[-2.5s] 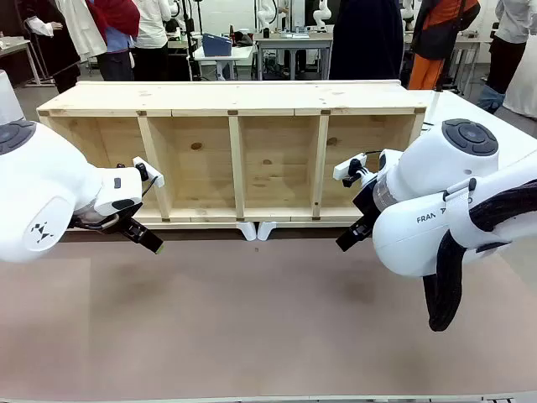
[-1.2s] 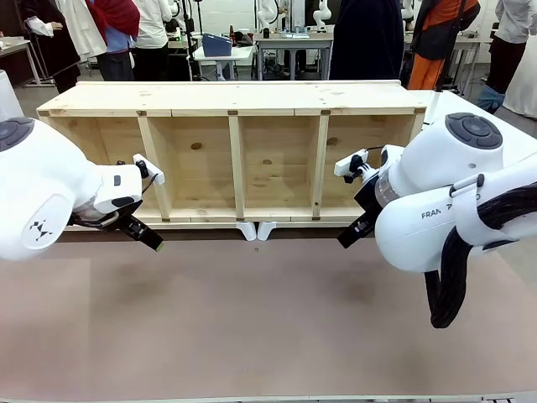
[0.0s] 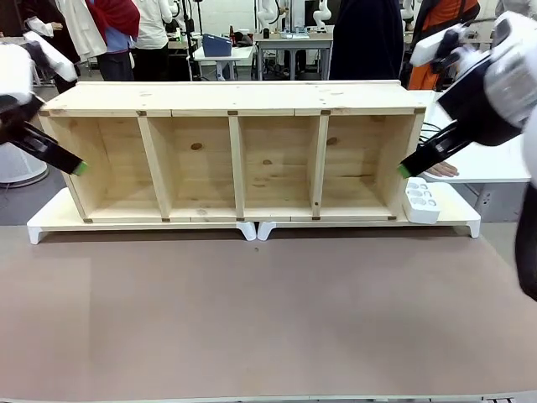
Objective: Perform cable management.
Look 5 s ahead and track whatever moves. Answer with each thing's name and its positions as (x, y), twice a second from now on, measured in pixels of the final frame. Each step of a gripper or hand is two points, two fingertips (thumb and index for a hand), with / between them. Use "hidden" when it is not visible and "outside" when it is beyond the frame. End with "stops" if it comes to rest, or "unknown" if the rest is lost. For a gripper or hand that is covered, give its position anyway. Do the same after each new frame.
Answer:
black power cord with plug: (426, 132) (427, 131) (428, 127) (426, 123) (424, 112) (426, 115) hidden hidden hidden hidden hidden
human hand: (441, 175)/(455, 175) (431, 169)/(440, 172) (421, 153)/(429, 153) (418, 141)/(425, 140) outside outside outside outside outside outside outside
robot's left gripper: (90, 173)/(52, 148) (10, 171)/outside outside stops
robot's right gripper: (437, 149)/(400, 174) (491, 152)/(448, 175) (493, 162)/(450, 182) stops

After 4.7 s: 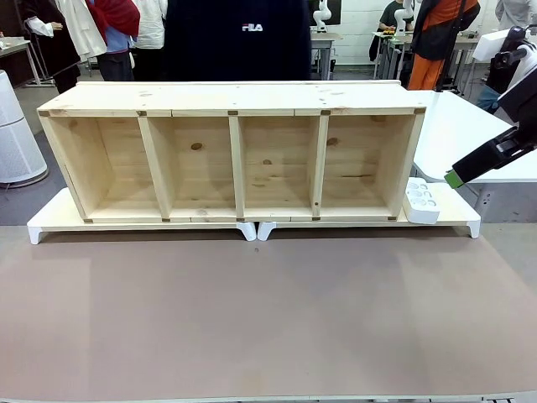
black power cord with plug: hidden hidden hidden hidden hidden hidden hidden (174, 238) (176, 244) (162, 261) (159, 270)

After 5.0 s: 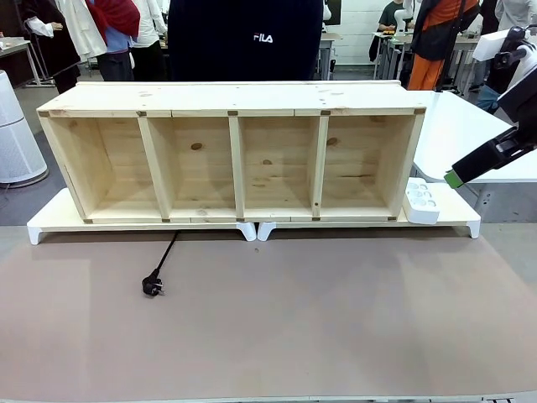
black power cord with plug: (159, 270) (151, 284) (149, 283) (153, 282) (163, 276) (178, 269) stops
robot's right gripper: (494, 161)/(451, 181) (494, 161)/(451, 181) (494, 161)/(451, 181) (493, 161)/(450, 182) (418, 168)/(380, 193) (340, 181)/(302, 206) (279, 197)/(234, 210) (259, 212)/(214, 217) (247, 222)/(203, 229) (240, 221)/(197, 229) (240, 222)/(197, 229)

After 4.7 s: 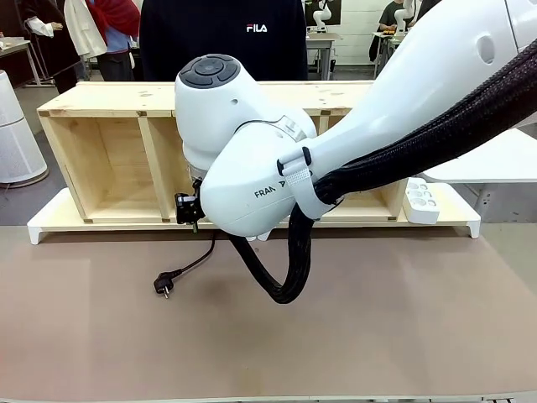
robot's right gripper: (241, 221)/(198, 228) (240, 222)/(197, 229) (214, 236)/(171, 235) (193, 254)/(152, 244) (206, 265)/(170, 251) (198, 273)/(163, 261) (197, 271)/(162, 260) (194, 273)/(166, 265) (190, 278)/(163, 269) (184, 279)/(174, 276) (181, 277)/(176, 276)

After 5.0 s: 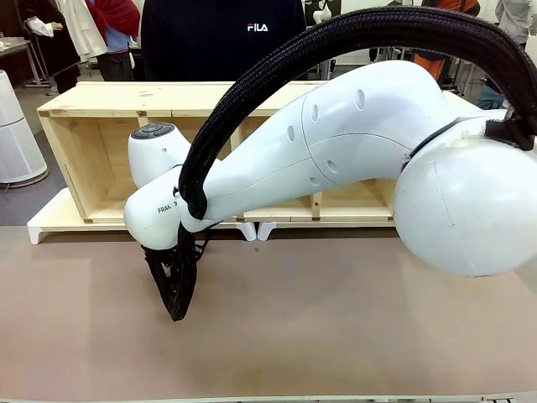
black power cord with plug: (180, 267) (180, 267) (180, 267) (180, 267) (180, 267) (180, 267) (180, 266) (184, 264) (195, 265) (219, 262) (245, 258)
robot's right gripper: (181, 277)/(176, 276) (181, 277)/(175, 275) (181, 276)/(175, 275) (181, 276)/(175, 275) (181, 276)/(175, 275) (181, 276)/(175, 275) (181, 276)/(175, 275) (181, 275)/(176, 274) (196, 277)/(190, 276) (230, 277)/(224, 276) (264, 269)/(257, 269)

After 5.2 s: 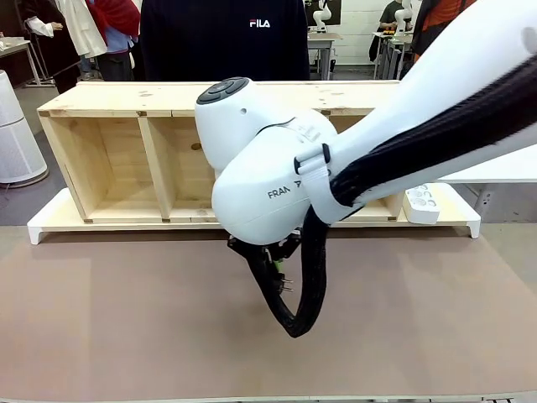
black power cord with plug: (256, 256) (282, 253) (305, 249) (312, 249) (312, 249) (312, 249) (326, 245) (359, 236) (386, 222) (394, 210) (382, 196)
robot's right gripper: (276, 269)/(269, 270) (316, 263)/(309, 264) (346, 264)/(339, 264) (357, 267)/(349, 266) (356, 268)/(349, 267) (356, 268)/(349, 267) (371, 271)/(363, 270) (439, 257)/(430, 255) (504, 233)/(494, 231) (532, 207)/(523, 205) (509, 193)/(501, 192)

